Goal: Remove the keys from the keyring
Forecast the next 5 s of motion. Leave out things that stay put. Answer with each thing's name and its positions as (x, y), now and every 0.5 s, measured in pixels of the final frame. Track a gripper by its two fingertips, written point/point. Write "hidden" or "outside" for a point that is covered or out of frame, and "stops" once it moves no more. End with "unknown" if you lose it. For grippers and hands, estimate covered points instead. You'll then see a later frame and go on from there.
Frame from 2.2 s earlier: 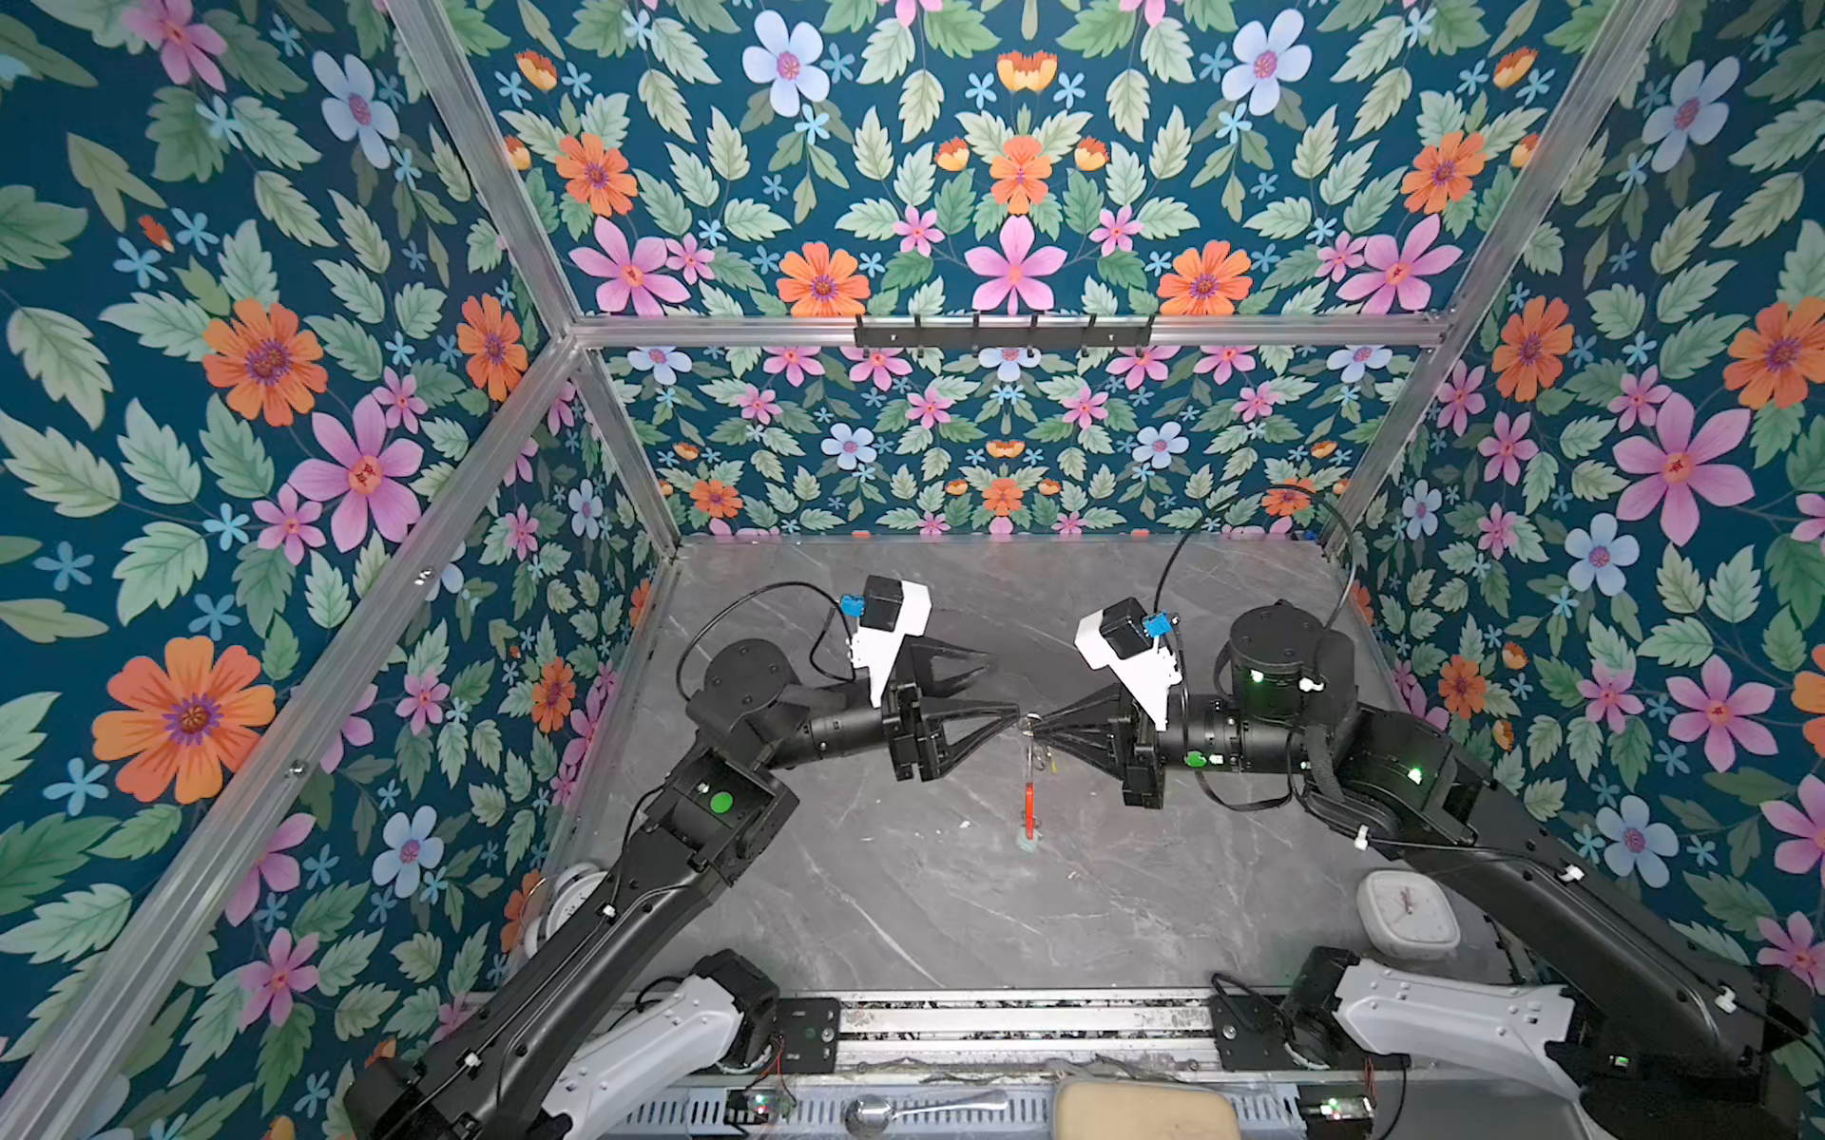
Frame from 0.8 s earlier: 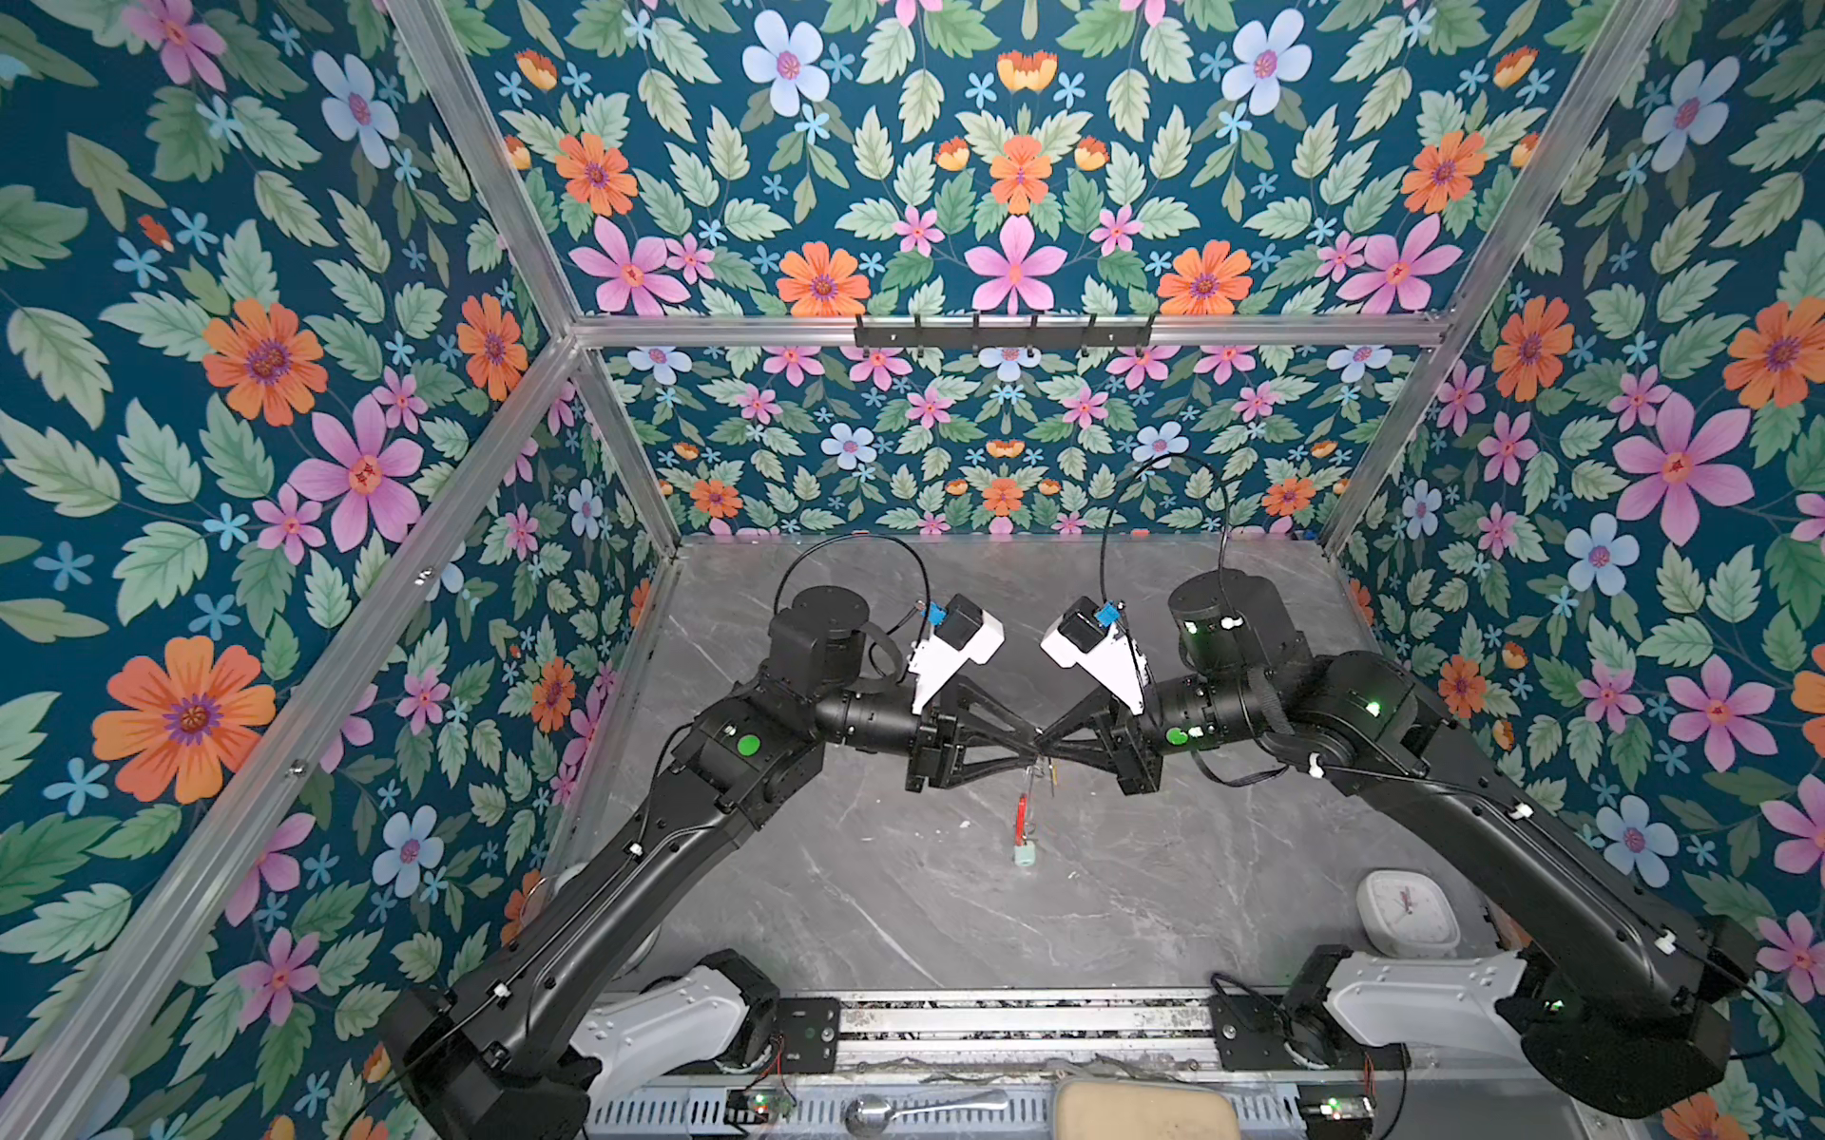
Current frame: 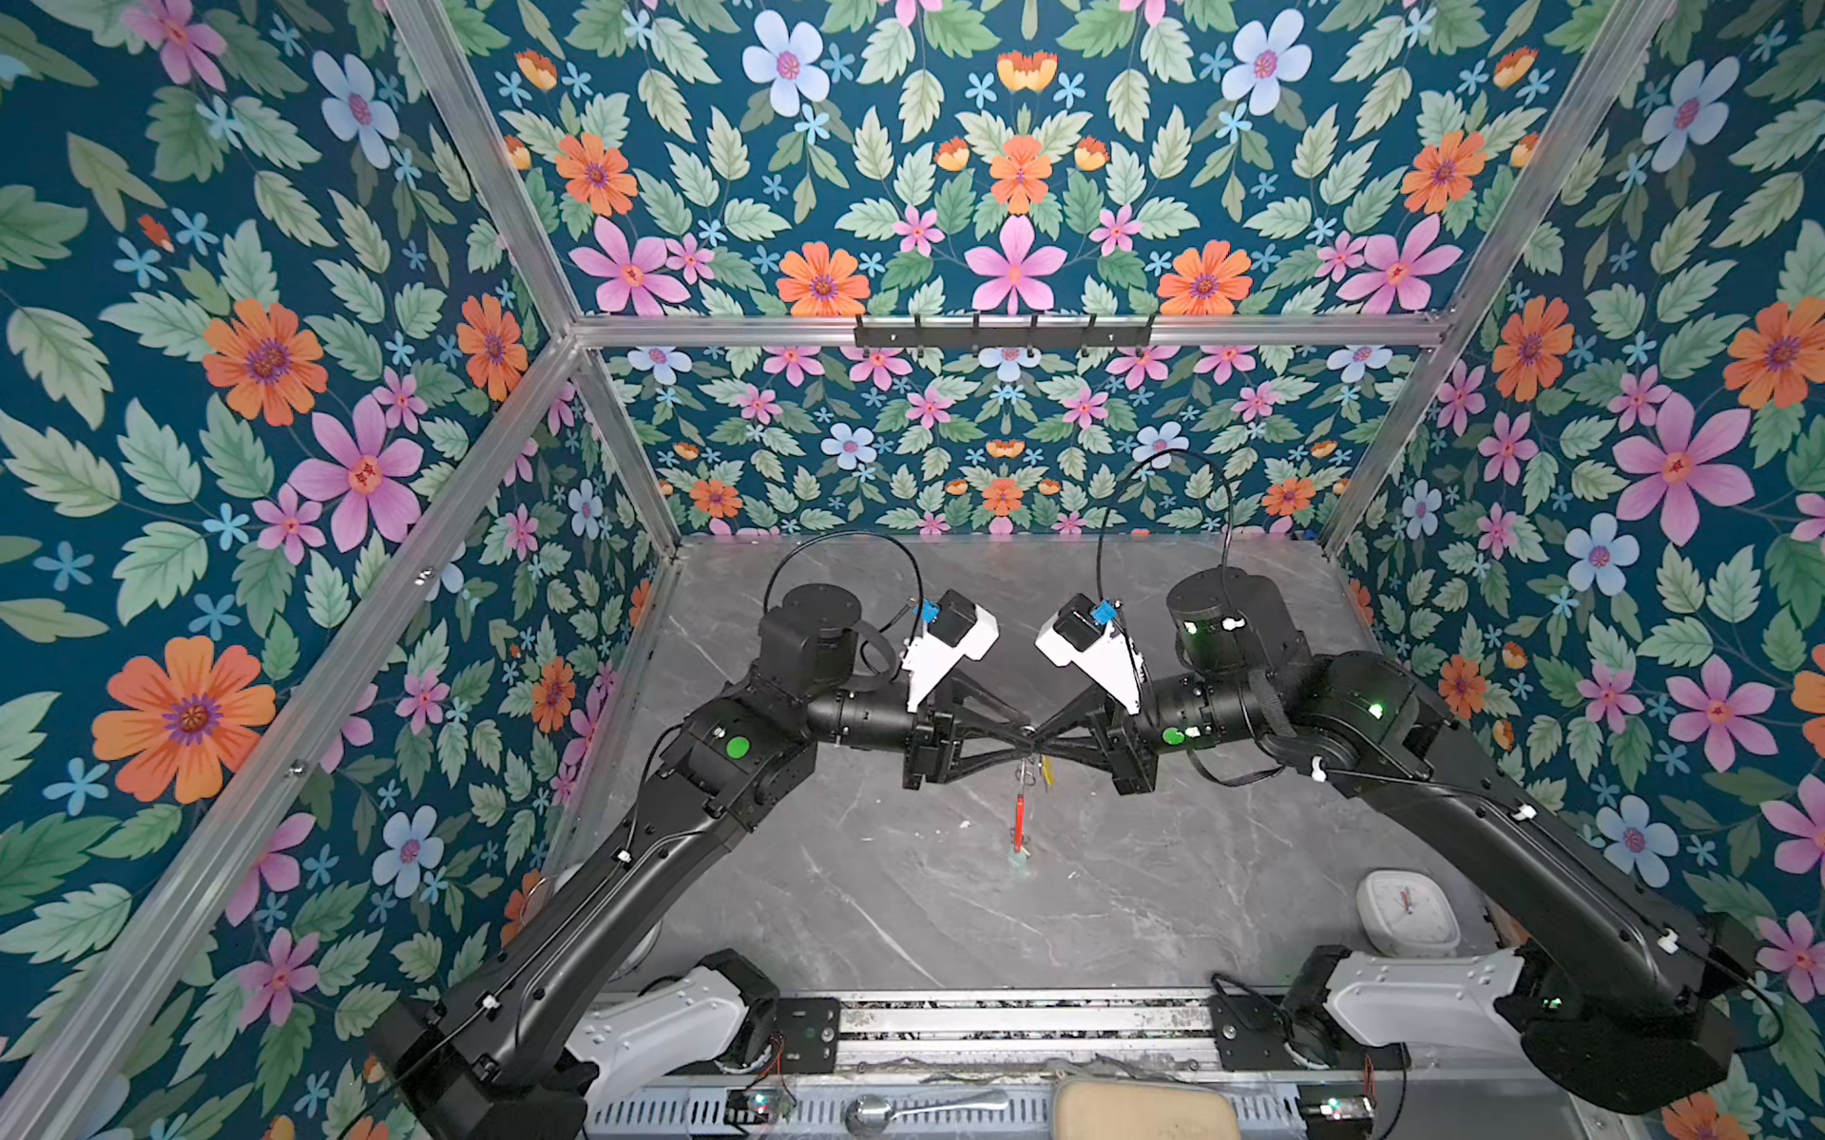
large metal keyring with red grip: (1021, 798) (1021, 795) (1018, 787) (1021, 789) (1024, 792) (1013, 787) (1022, 779) (1019, 775) (1001, 762) (992, 742) (1013, 743)
yellow-capped key: (1044, 769) (1038, 764) (1038, 758) (1038, 760) (1038, 761) (1031, 761) (1032, 768) (1094, 842) (1152, 912) stops
mint-capped key: (1018, 852) (1015, 861) (1007, 826) (1012, 842) (1018, 858) (1012, 849) (1045, 818) (1038, 811) (988, 816) (975, 808) (1006, 808)
robot's left gripper: (1030, 727)/(1033, 748) (1032, 735)/(1032, 736) (1029, 736)/(1029, 736) (1029, 734)/(1029, 734) (1030, 733)/(1030, 733) (1030, 724)/(1030, 724) (1028, 717)/(1028, 717) (1018, 714)/(1018, 714) (1004, 711)/(1004, 711) (991, 681)/(991, 681) (969, 672)/(992, 705)
robot's right gripper: (1033, 744)/(1034, 742) (1031, 738)/(1032, 737) (1054, 741)/(1062, 708) (1045, 746)/(1045, 721) (1040, 743)/(1040, 741) (1037, 744)/(1037, 742) (1030, 741)/(1031, 734) (1040, 716)/(1046, 682) (1039, 733)/(1051, 695) (989, 731)/(1005, 698) (1015, 713)/(1015, 711)

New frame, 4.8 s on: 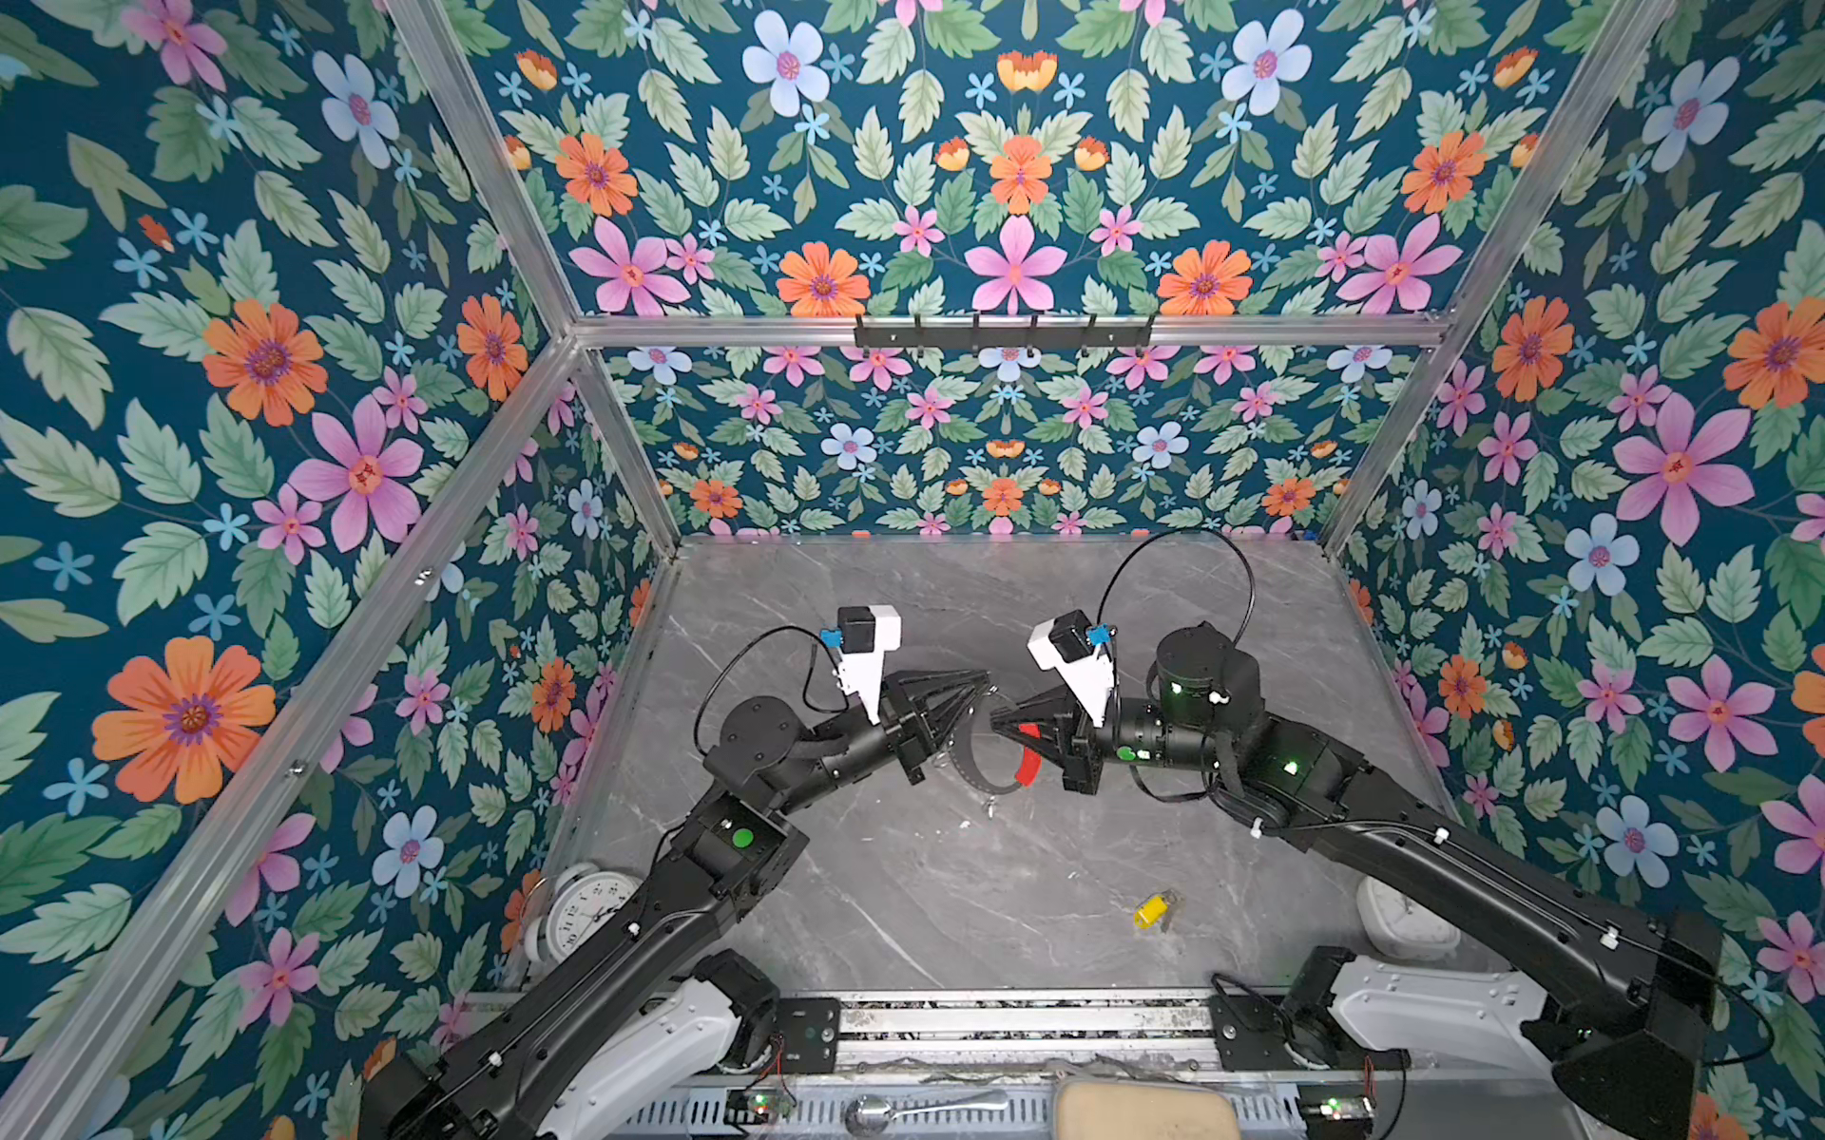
large metal keyring with red grip: (992, 744) (1040, 742) (1031, 753) (1018, 717) (999, 683) (991, 690) (975, 747) (958, 787) (955, 767) stops
mint-capped key: (992, 807) (1024, 812) (1036, 850) (1044, 814) (1040, 784) (1032, 781) (998, 818) (990, 846) (1001, 829) stops
robot's left gripper: (987, 678)/(989, 680) (979, 695)/(1002, 739) (1014, 732)/(1016, 745) (1007, 711)/(1007, 713) (978, 669)/(979, 670) (974, 669)/(976, 670) (956, 738)/(958, 738) (943, 776)/(945, 776) (939, 756)/(940, 755) stops
robot's right gripper: (995, 720)/(996, 718) (1045, 720)/(1046, 717) (1039, 729)/(1039, 726) (1040, 710)/(1049, 682) (1059, 722)/(1080, 694) (1010, 781)/(1029, 746) (1022, 777)/(1043, 744) (1025, 772)/(1049, 742) (999, 811)/(1022, 787) (991, 827)/(1011, 808) (983, 817)/(995, 804)

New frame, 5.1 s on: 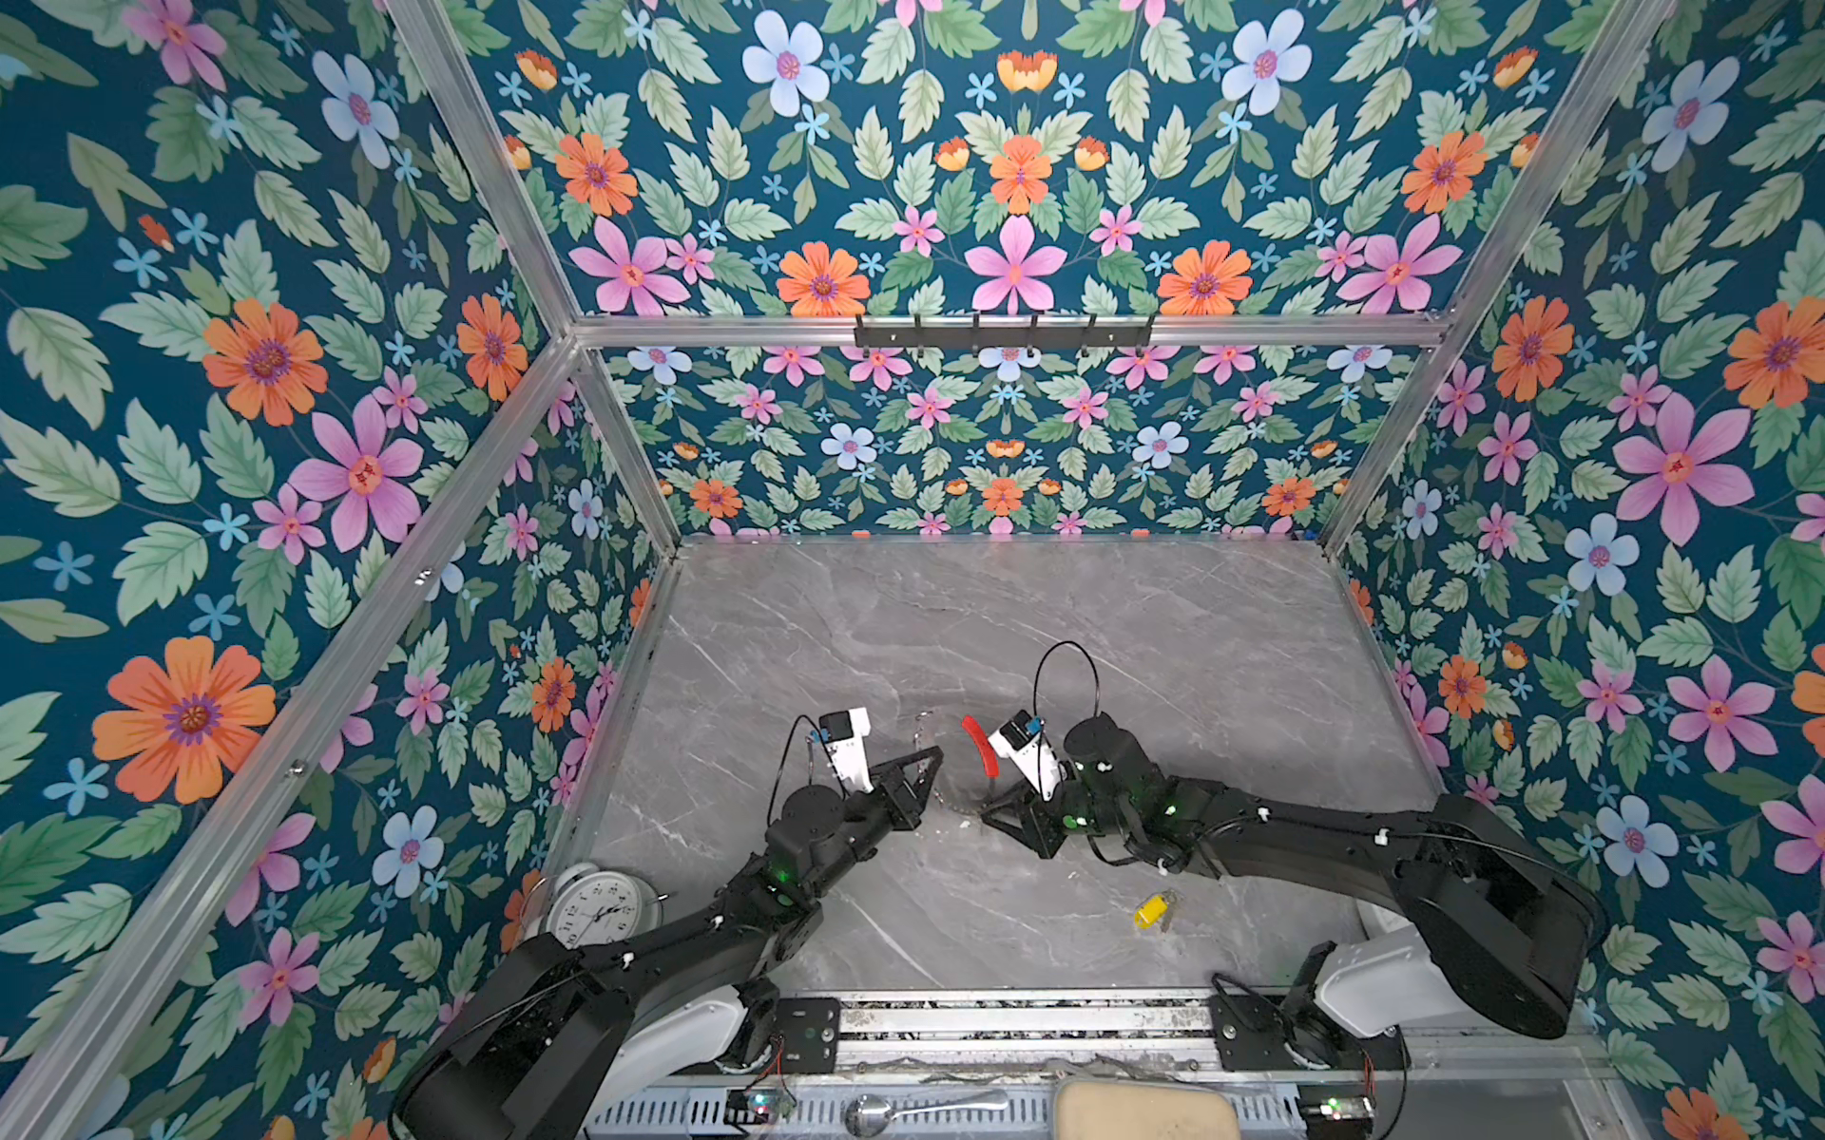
large metal keyring with red grip: (955, 761) (956, 759) (958, 756) (961, 767) (987, 789) (1025, 806) (1032, 816) (1011, 824) (1000, 815) (1021, 826) (1011, 803)
mint-capped key: (995, 824) (996, 821) (998, 819) (995, 819) (1004, 824) (1023, 828) (1036, 843) (1005, 856) (986, 845) (1022, 859) (1009, 833)
robot's left gripper: (938, 753)/(940, 753) (937, 751)/(939, 751) (938, 748)/(939, 748) (938, 743)/(940, 742) (922, 742)/(946, 739) (914, 712)/(944, 721) (947, 731)/(970, 749) (1016, 765)/(1020, 783) (1024, 782)/(1024, 787) stops
robot's right gripper: (983, 817)/(992, 806) (980, 819)/(989, 808) (984, 812)/(986, 811) (995, 807)/(996, 806) (1006, 785)/(1007, 784) (1034, 781)/(1035, 779) (1037, 789)/(1037, 788) (1026, 799)/(1026, 798) (1023, 795)/(1023, 794) (1024, 798)/(1024, 797) (1031, 794)/(1038, 767)

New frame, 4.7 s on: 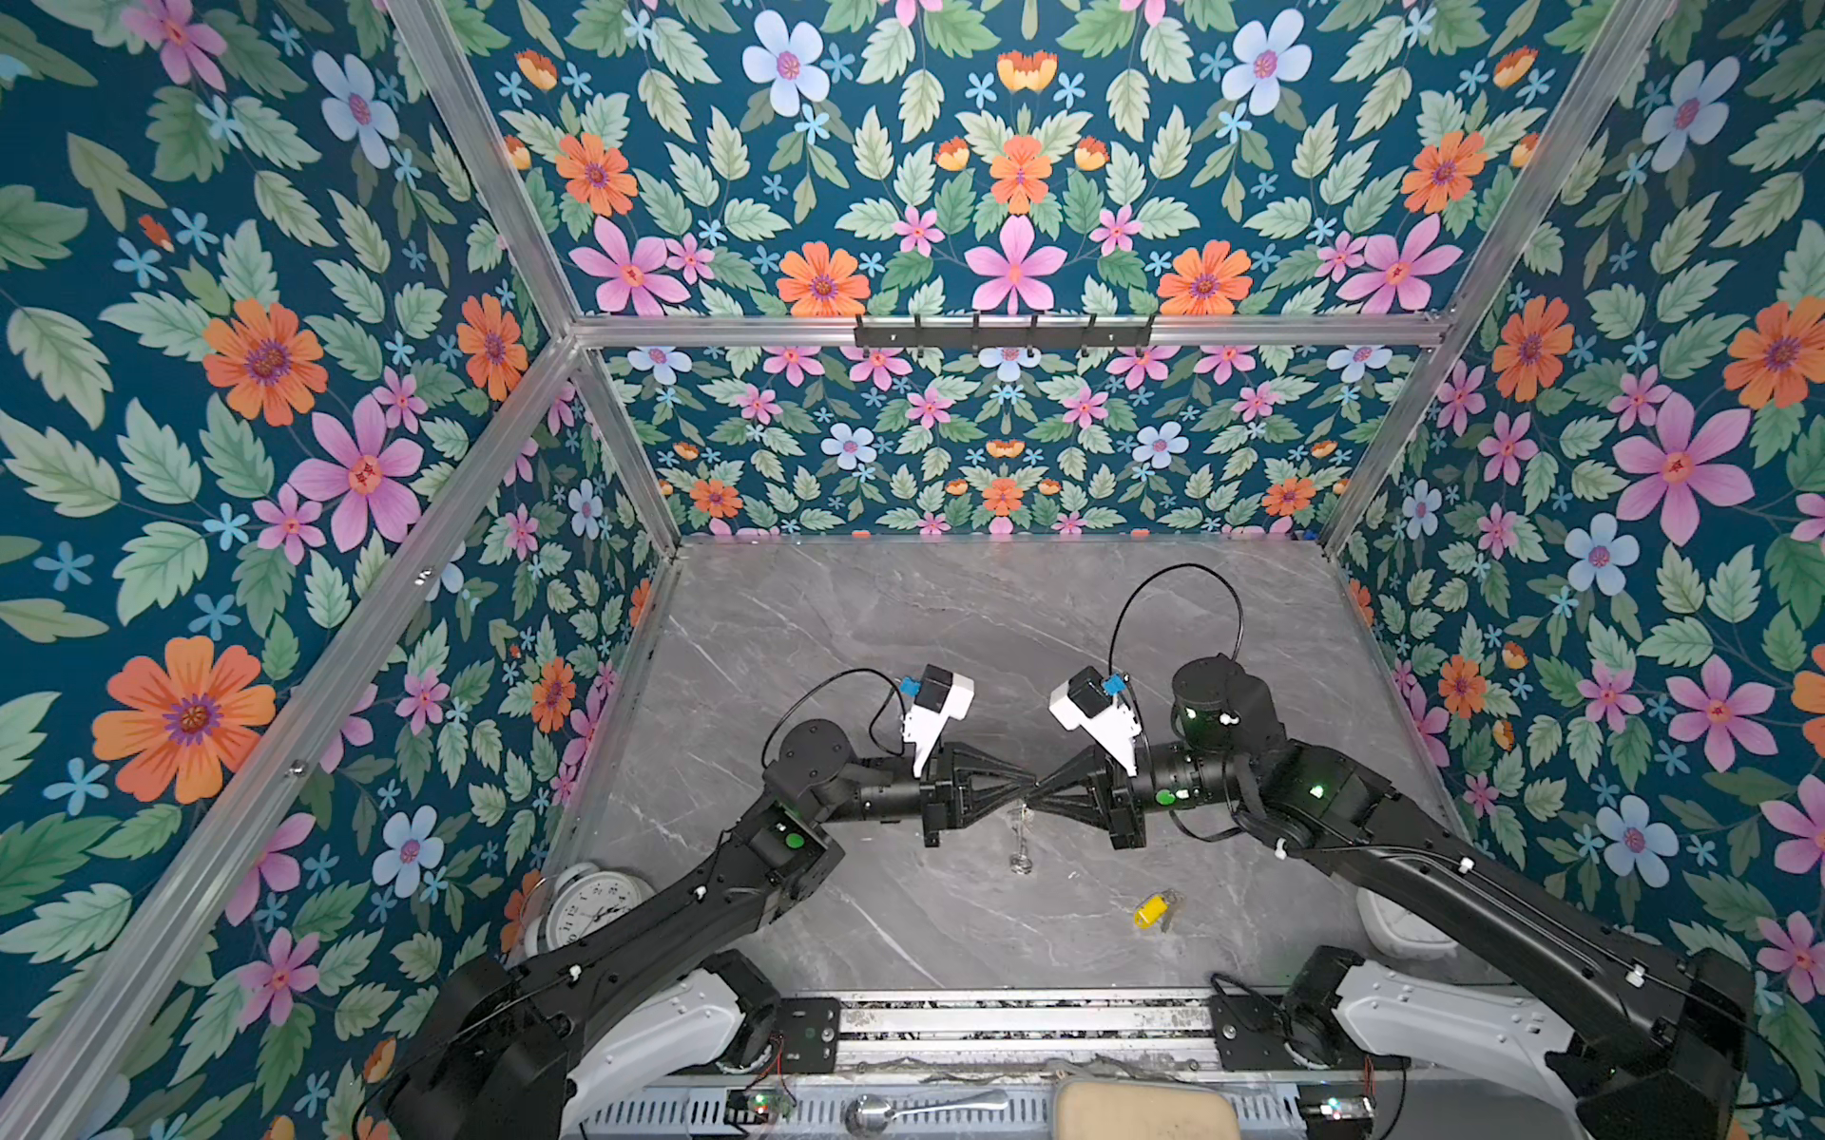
large metal keyring with red grip: (1021, 824) (1005, 790) (1000, 771) (1008, 773) (1011, 772) (1015, 766) (1018, 767) stops
mint-capped key: (1021, 855) (1001, 818) (1002, 803) (1015, 815) (1010, 813) (1016, 807) (1014, 799) (1029, 814) (1015, 811) (1032, 829) (1021, 818)
robot's left gripper: (1039, 789)/(1039, 789) (1022, 757)/(1022, 757) (1002, 725)/(1002, 725) (999, 719)/(999, 719) (997, 717)/(998, 717) (980, 705)/(989, 734) (1013, 737)/(1017, 755) (1009, 739)/(1014, 759) (1012, 746)/(1013, 763) (1018, 748)/(1018, 760) (1015, 746)/(1015, 746)
robot's right gripper: (1026, 798)/(1027, 797) (1051, 787)/(1060, 752) (1046, 745)/(1057, 717) (1018, 725)/(1021, 707) (1001, 729)/(1000, 722) (1016, 727)/(1016, 726) stops

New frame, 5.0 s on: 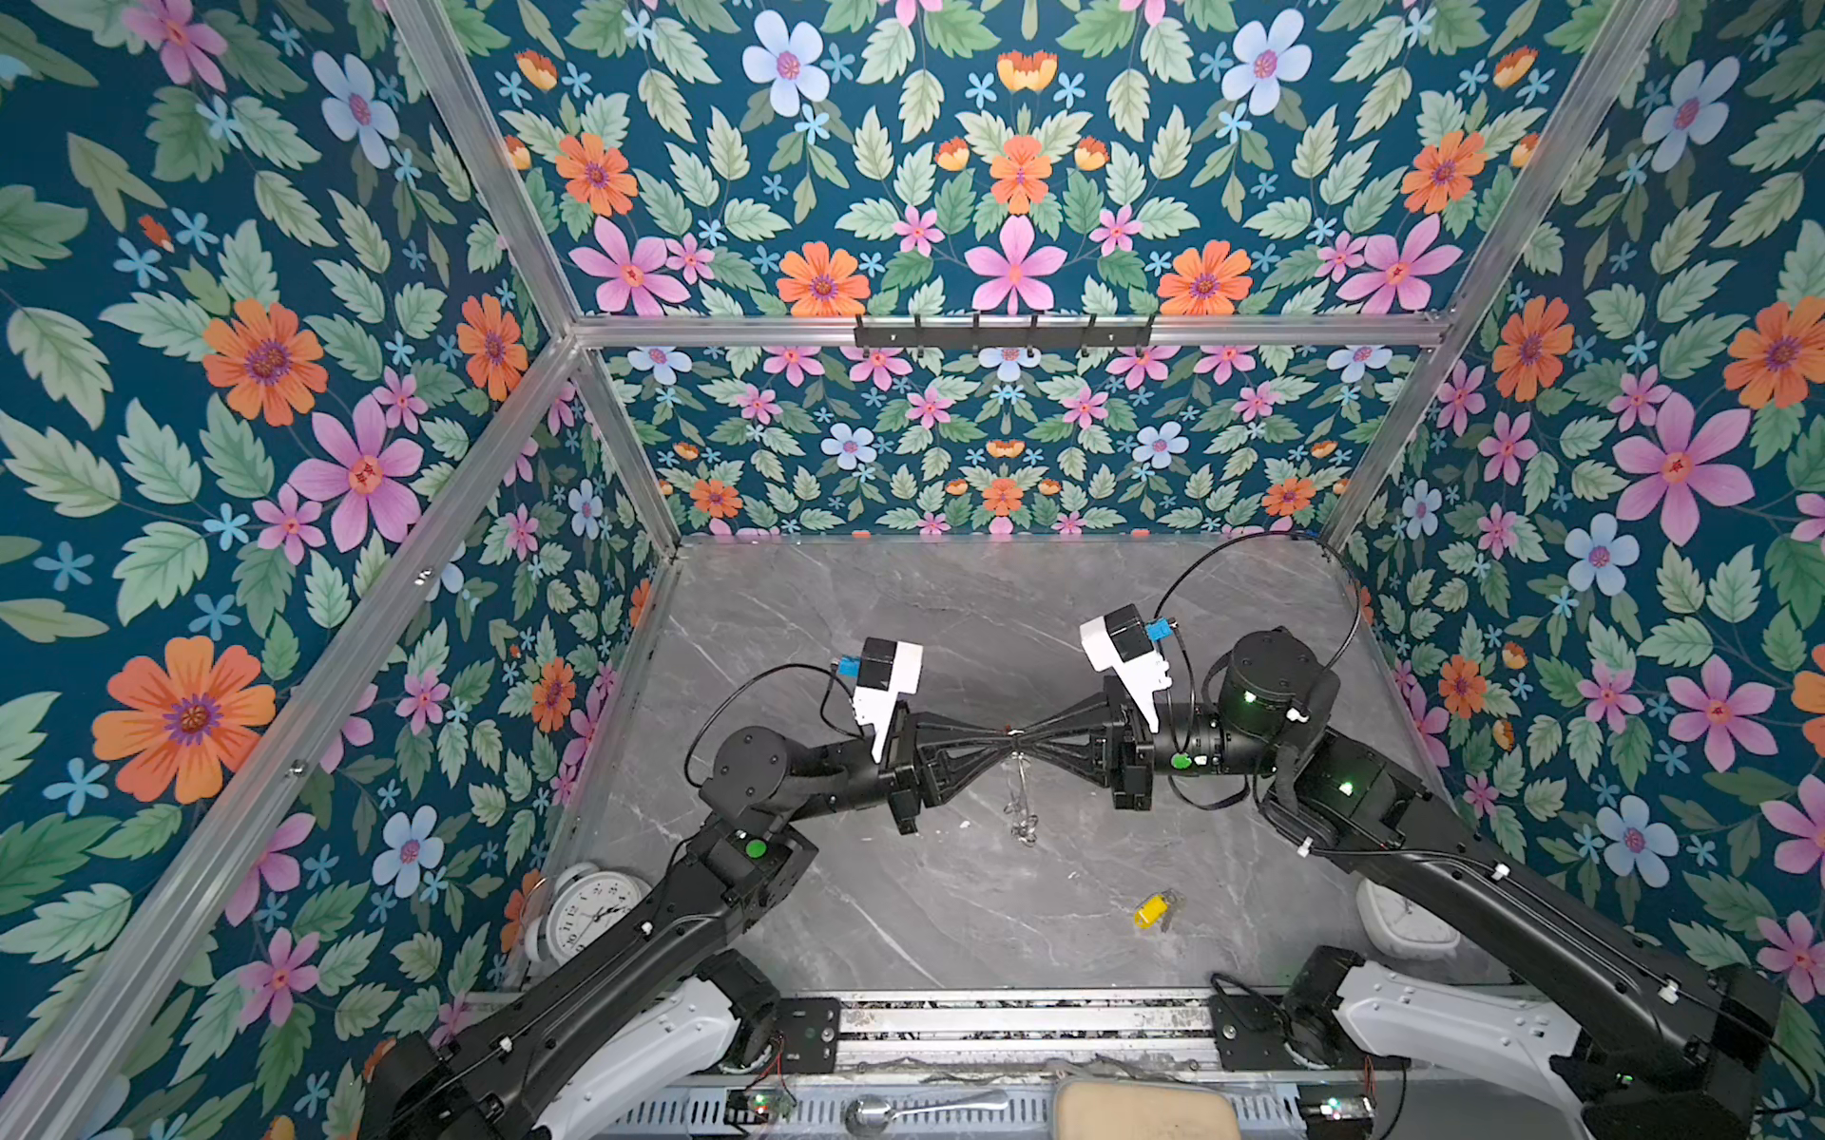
mint-capped key: (1021, 818) (1010, 777) (1007, 764) (1011, 768) (1024, 766) (1041, 761) (1048, 770) (1053, 783) (1050, 782) (1041, 769) (1034, 767)
robot's left gripper: (1016, 746)/(1016, 746) (1000, 732)/(1000, 733) (1001, 731)/(1001, 731) (1001, 730)/(1001, 730) (998, 739)/(998, 739) (1008, 754)/(1008, 754) (1018, 772)/(1018, 772) (1022, 788)/(1022, 788) stops
robot's right gripper: (1019, 740)/(1019, 737) (1028, 762)/(1034, 728) (1007, 779)/(1009, 743) (1001, 759)/(1001, 757) (1027, 743)/(1027, 741) (1038, 749)/(1038, 747) (1050, 762)/(1050, 760) (1050, 776)/(1050, 774) (1046, 785)/(1046, 783) (1052, 769)/(1051, 767) (1058, 768)/(1064, 725)

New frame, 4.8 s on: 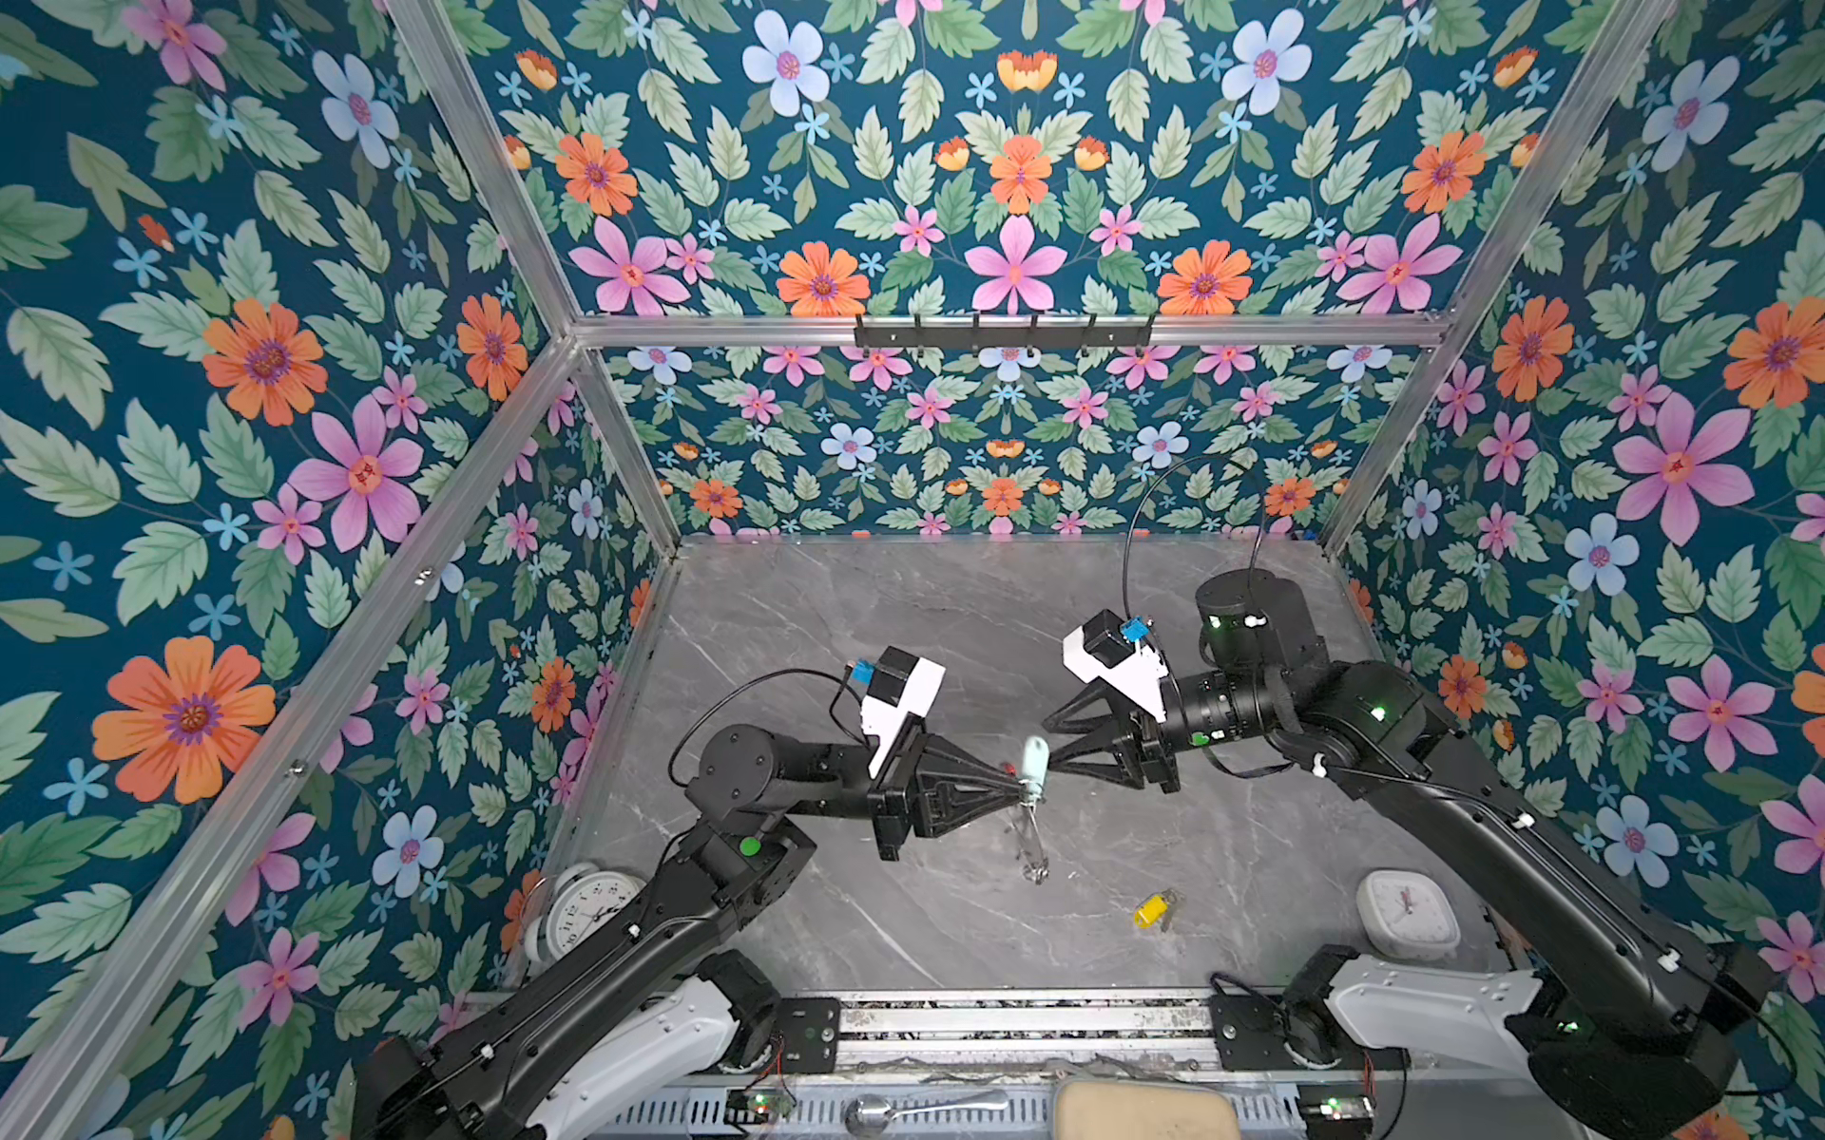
large metal keyring with red grip: (1024, 818) (1024, 808) (1024, 799) (1011, 821) (1007, 820) (1009, 820) (988, 813) (982, 792) (976, 771) (990, 768) (1009, 769)
mint-capped key: (1035, 761) (1032, 776) (1028, 792) (1022, 800) (1010, 796) (1002, 800) (994, 790) (993, 769) (992, 748) (1001, 761) (1012, 781)
robot's left gripper: (1021, 789)/(1021, 789) (1019, 778)/(1019, 778) (1020, 774)/(1020, 774) (1017, 774)/(1017, 774) (1014, 770)/(1014, 770) (1011, 765)/(1011, 765) (1006, 762)/(1006, 762) (991, 754)/(991, 754) (985, 729)/(985, 729) (983, 721)/(983, 721) (976, 702)/(982, 736)
robot's right gripper: (1048, 763)/(1048, 729) (1076, 769)/(1088, 713) (1065, 780)/(1055, 718) (1039, 808)/(1028, 754) (1026, 789)/(1025, 783) (1022, 793)/(1021, 790) (1006, 796)/(1004, 787) (1034, 752)/(1037, 705) (1008, 725)/(1007, 697) (996, 724)/(995, 716) (1012, 724)/(1012, 722)

